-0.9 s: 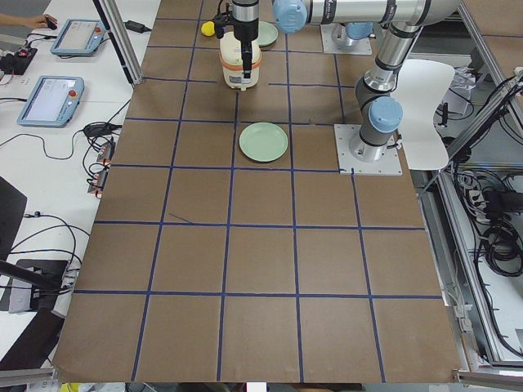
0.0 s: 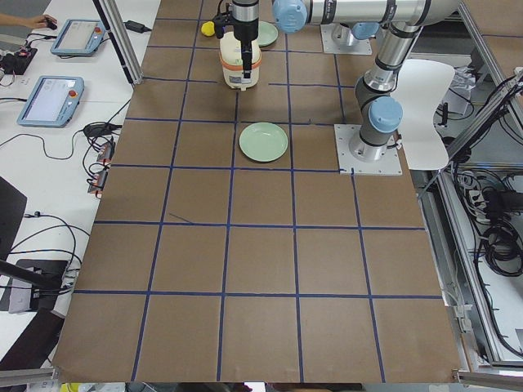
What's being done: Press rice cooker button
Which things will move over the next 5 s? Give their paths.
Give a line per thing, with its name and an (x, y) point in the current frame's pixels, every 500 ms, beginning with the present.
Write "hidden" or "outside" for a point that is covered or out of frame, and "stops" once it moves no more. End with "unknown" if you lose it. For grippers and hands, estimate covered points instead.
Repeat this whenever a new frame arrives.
white rice cooker lid: (240, 47) (240, 47) (240, 47) (240, 47) (240, 47) (241, 43) (241, 37) stops

